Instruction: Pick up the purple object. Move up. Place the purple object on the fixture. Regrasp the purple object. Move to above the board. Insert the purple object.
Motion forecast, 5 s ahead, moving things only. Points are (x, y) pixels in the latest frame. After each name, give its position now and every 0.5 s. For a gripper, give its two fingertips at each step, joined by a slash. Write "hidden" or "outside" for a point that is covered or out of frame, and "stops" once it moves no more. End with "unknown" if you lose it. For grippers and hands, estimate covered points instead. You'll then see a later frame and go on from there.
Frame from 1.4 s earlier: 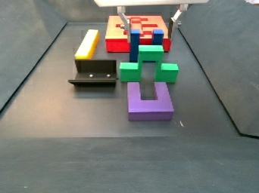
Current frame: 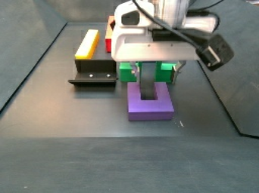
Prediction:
purple U-shaped block: (149, 102) (149, 102) (149, 101) (148, 101) (147, 100) (145, 99) (144, 93) (141, 81) (125, 77) (112, 62) (99, 47)
gripper: (138, 81)/(169, 81) (145, 86)/(176, 86) (150, 88)/(169, 88) (151, 88)/(165, 88) (151, 88)/(165, 89) (149, 87)/(163, 87) (150, 77)/(165, 78) (147, 69)/(163, 70) (132, 64)/(148, 65) (122, 55)/(138, 56) (112, 43)/(128, 44)

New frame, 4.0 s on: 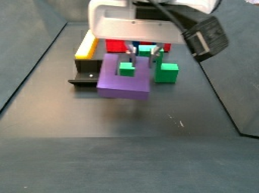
purple U-shaped block: (125, 77) (112, 62) (99, 47) (91, 37) (89, 37) (90, 41) (92, 48) (93, 54) (93, 60) (94, 63) (94, 64)
gripper: (132, 64)/(148, 65) (122, 55)/(138, 56) (112, 43)/(128, 44) (94, 10)/(110, 10) (90, 15)/(106, 14) (94, 27)/(108, 26) (95, 34)/(108, 32) (96, 39)/(110, 38) (97, 46)/(110, 46) (89, 47)/(118, 46) (86, 34)/(117, 34)

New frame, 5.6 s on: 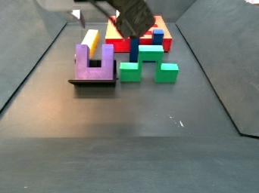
gripper: (83, 24)/(116, 24) (82, 41)/(112, 41) (81, 39)/(112, 38) (80, 41)/(111, 37) (82, 41)/(112, 37) (97, 34)/(127, 32) (102, 28)/(132, 27) (101, 26)/(130, 26) (93, 37)/(122, 38) (91, 46)/(120, 47) (92, 52)/(120, 53)

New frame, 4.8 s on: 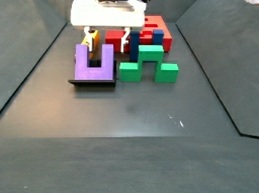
purple U-shaped block: (94, 64) (94, 62) (94, 61) (94, 57) (93, 49) (93, 45) hidden hidden hidden hidden hidden
gripper: (92, 51)/(120, 52) (100, 52)/(113, 53) (101, 51)/(114, 52) (102, 51)/(115, 51) (103, 50)/(116, 51) (97, 9)/(113, 9) outside outside outside outside outside

